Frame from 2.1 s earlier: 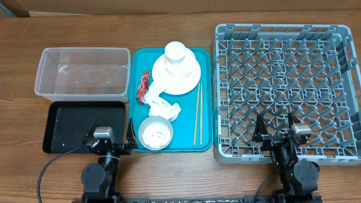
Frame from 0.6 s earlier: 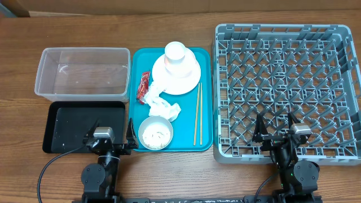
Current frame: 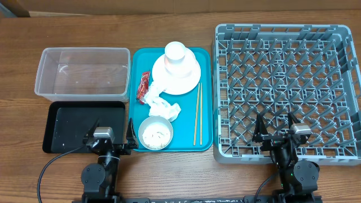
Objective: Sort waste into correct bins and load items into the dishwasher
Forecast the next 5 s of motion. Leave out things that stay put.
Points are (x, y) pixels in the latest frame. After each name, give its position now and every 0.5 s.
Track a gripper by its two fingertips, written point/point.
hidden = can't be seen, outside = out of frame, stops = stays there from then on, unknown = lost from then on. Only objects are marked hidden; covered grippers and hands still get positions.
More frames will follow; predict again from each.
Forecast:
robot's left gripper: (102, 119)/(131, 119) (102, 119)/(131, 119) (101, 119)/(131, 119) (101, 119)/(131, 119) (115, 119)/(139, 120) (120, 124)/(143, 127) (121, 136)/(149, 128) (148, 130)/(148, 130) (145, 110)/(160, 108) (145, 98)/(165, 96) (149, 102)/(168, 100)

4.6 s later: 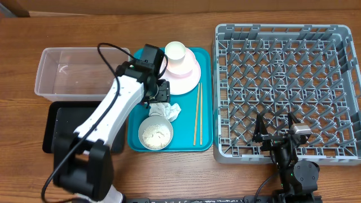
crumpled white napkin: (162, 104) (163, 102) (165, 100) (166, 98) (157, 80) (118, 75) (112, 78) (105, 81) (101, 82) stops
robot's left gripper: (147, 98)/(166, 97) (149, 102)/(168, 100) (156, 107)/(167, 106) (162, 98)/(162, 98) (152, 76)/(152, 76) (111, 73)/(111, 73) (100, 80)/(104, 78) (102, 87)/(118, 79) (138, 89)/(138, 89) (173, 100)/(173, 100) (178, 104)/(179, 104)

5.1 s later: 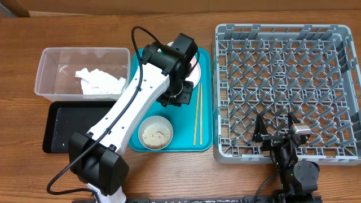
robot's left gripper: (178, 104)/(179, 104) (177, 103)/(179, 103) (177, 102)/(180, 103) (170, 99)/(177, 100) (161, 90)/(170, 91) (149, 84)/(162, 88) (143, 91)/(154, 95) (136, 92)/(147, 94) (137, 96)/(148, 99) stops

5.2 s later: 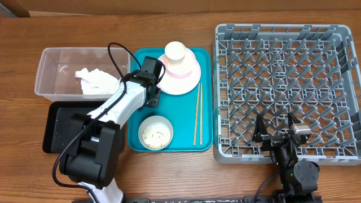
robot's left gripper: (140, 97)/(148, 99) (141, 99)/(149, 101) (143, 101)/(143, 101) (128, 64)/(128, 64) (91, 79)/(91, 78) (102, 87)/(108, 85) (154, 100)/(154, 100) (181, 123)/(181, 123) (179, 124)/(179, 124) (177, 127)/(177, 127) (173, 129)/(178, 130)

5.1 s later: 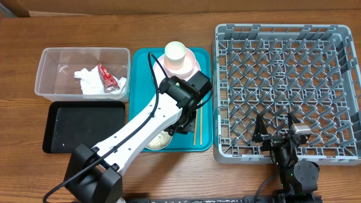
grey bowl: (156, 133) (156, 133) (156, 133) (156, 133) (156, 133) (156, 132) (156, 127) (138, 122) (110, 120) (96, 117) (90, 116)
white rice: (156, 136) (156, 136) (156, 136) (156, 136) (156, 136) (156, 135) (156, 130) (138, 125) (111, 123) (95, 122) (89, 127)
robot's left gripper: (173, 129)/(179, 130) (170, 135)/(177, 136) (170, 135)/(177, 136) (170, 137)/(176, 137) (171, 137)/(174, 137) (171, 137)/(171, 137) (171, 132)/(171, 132) (160, 124)/(160, 124) (126, 114)/(127, 114) (105, 109)/(105, 109) (91, 111)/(91, 111)

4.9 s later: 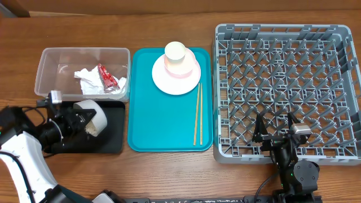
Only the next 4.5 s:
grey bowl: (91, 117) (87, 114) (86, 109) (80, 108) (74, 111) (79, 111) (94, 113) (117, 106) (145, 113) hidden
white rice: (89, 125) (88, 132) stops
robot's left gripper: (95, 111)/(95, 111) (88, 111)/(88, 111) (87, 107)/(87, 107) (73, 107)/(73, 107) (70, 108)/(70, 108) (70, 108)/(70, 108) (79, 111)/(79, 111) (115, 101)/(115, 101) (159, 111)/(159, 111) (167, 120)/(168, 120)

